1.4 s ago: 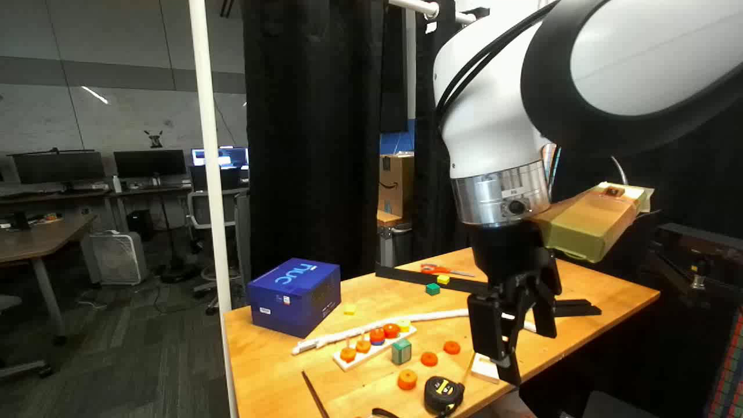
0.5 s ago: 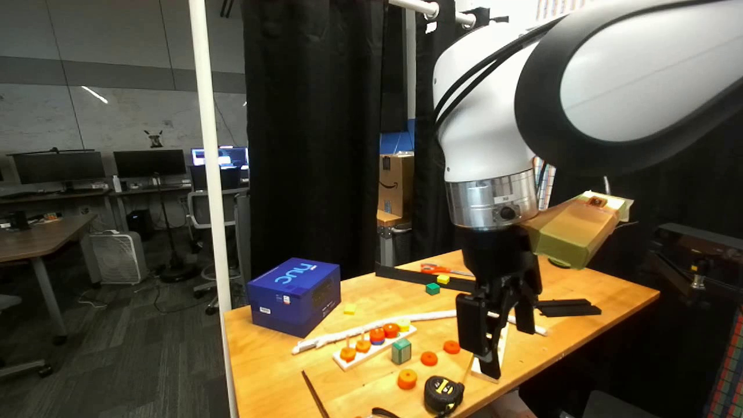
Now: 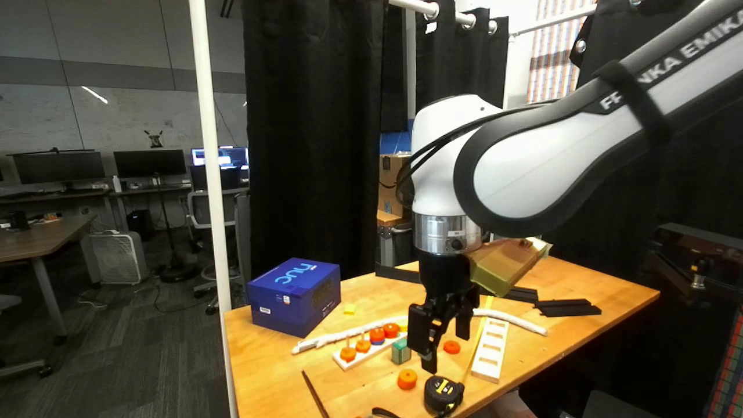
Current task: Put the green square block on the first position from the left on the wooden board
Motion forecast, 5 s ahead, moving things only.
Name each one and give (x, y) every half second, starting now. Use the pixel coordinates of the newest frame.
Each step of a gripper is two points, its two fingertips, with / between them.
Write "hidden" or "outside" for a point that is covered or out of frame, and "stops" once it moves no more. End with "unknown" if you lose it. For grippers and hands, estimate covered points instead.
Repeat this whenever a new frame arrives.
gripper: (461, 337)/(431, 368) (432, 330)/(394, 345) (403, 319)/(363, 320) (405, 317)/(368, 309) (413, 333)/(382, 316) (422, 349)/(399, 326) (415, 354)/(394, 330) (414, 353)/(394, 329) (416, 357)/(397, 333) (413, 360)/(395, 338) (407, 357)/(399, 348)

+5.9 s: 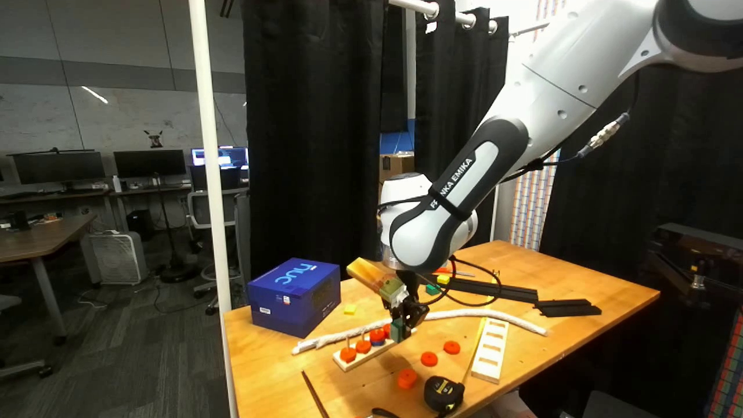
green square block: (399, 330) (423, 303) (448, 302) (464, 312) (475, 323) (483, 334) (489, 347) (490, 353) (488, 355) stops
gripper: (406, 336)/(397, 329) (431, 305)/(420, 299) (456, 305)/(443, 301) (472, 316)/(459, 312) (485, 326)/(471, 322) (492, 340)/(478, 336) (499, 351)/(484, 348) (500, 359)/(485, 356) stops

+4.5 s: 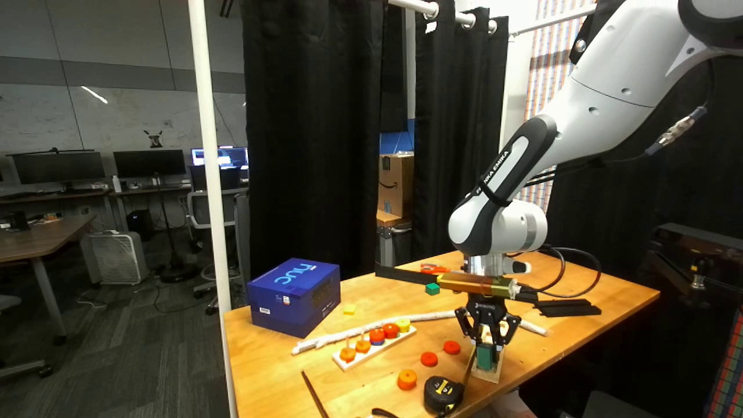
black tape measure: (443, 395) (439, 393) (435, 391) (430, 389) stops
gripper: (496, 360)/(482, 357) (494, 360)/(481, 357) (503, 360)/(474, 353) (508, 357)/(469, 349) (500, 342)/(462, 334) (486, 297)/(447, 290) (491, 252)/(447, 251) (537, 207)/(492, 218) (587, 191)/(556, 202) (604, 221)/(585, 229) (605, 224)/(584, 233)

